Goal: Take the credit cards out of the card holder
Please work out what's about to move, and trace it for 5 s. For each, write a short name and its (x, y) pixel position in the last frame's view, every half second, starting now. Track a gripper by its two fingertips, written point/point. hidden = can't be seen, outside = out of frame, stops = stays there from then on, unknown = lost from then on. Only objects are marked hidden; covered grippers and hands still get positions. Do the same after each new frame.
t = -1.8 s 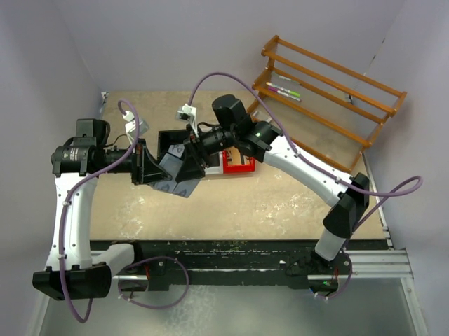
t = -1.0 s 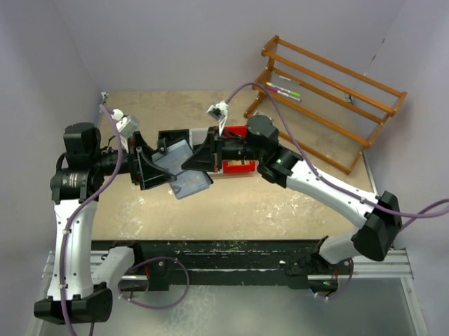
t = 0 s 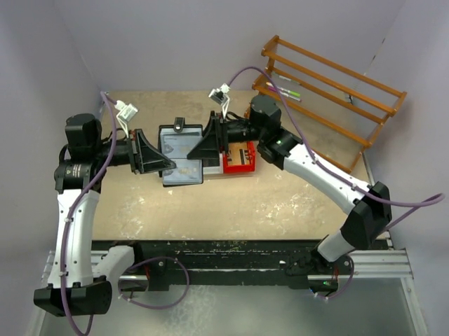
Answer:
card holder: (181, 155) (179, 155) (178, 143) (183, 141) (186, 144) (186, 146) (185, 150) (185, 159) (184, 165) (182, 167) (179, 175)
silver credit card: (181, 144) (180, 145) (185, 133) (193, 132) (197, 135) (198, 138) (198, 145) (197, 154) (197, 161) (195, 166) (190, 179)
robot's right gripper: (188, 156)/(188, 151) (186, 155)/(186, 155) (186, 146)/(186, 146) (191, 144)/(191, 144) (194, 150)/(194, 150) (197, 149)/(197, 147) (215, 132)/(221, 131) (189, 168)/(191, 163) (185, 175)/(187, 170) (182, 177)/(182, 175) (180, 185)/(180, 185)

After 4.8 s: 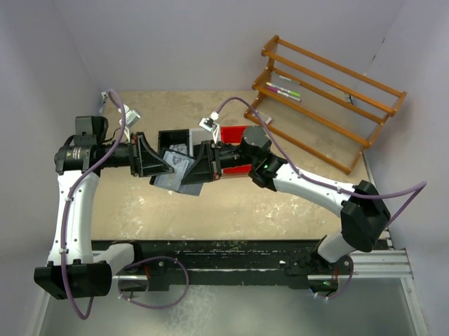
card holder: (178, 173) (180, 177) (180, 178) (177, 174) (177, 173) (176, 171) (176, 171) (165, 163) (148, 166) (142, 179) (142, 188)
silver credit card: (190, 176) (191, 183) (191, 183) (189, 179) (188, 177) (188, 175) (188, 173) (199, 174) (195, 146) (183, 144) (176, 153)
robot's left gripper: (175, 167)/(175, 169) (175, 169)/(175, 171) (176, 170)/(176, 172) (175, 165)/(175, 166) (174, 163)/(175, 165) (174, 162)/(174, 164) (174, 160)/(174, 161) (166, 151)/(168, 152) (146, 157)/(149, 159) (146, 176)/(149, 179) (146, 182)/(149, 185)
robot's right gripper: (180, 182)/(180, 181) (180, 183)/(180, 183) (186, 181)/(186, 181) (182, 176)/(182, 175) (184, 173)/(184, 173) (189, 177)/(189, 177) (187, 174)/(187, 174) (203, 180)/(203, 180) (203, 147)/(203, 147) (187, 141)/(187, 141) (177, 153)/(177, 153)

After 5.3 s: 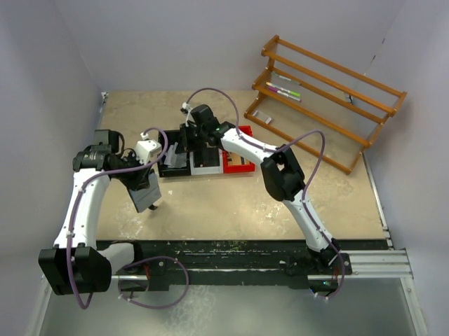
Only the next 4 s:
card holder: (142, 188) (148, 186) (165, 188) (156, 191) stops
robot's left gripper: (146, 183)/(149, 185) (152, 180)/(154, 182) (168, 180)/(170, 182) (151, 172)/(165, 188) (130, 152)/(152, 165) (128, 164)/(152, 172) (130, 171)/(154, 175) (131, 180)/(155, 183) (131, 181)/(155, 184)
robot's right gripper: (177, 152)/(179, 152) (181, 142)/(190, 140) (218, 143)/(239, 139) (258, 152)/(282, 152) (305, 162)/(332, 172) (321, 170)/(345, 185) (317, 174)/(342, 185) (301, 172)/(327, 175) (305, 174)/(331, 179)

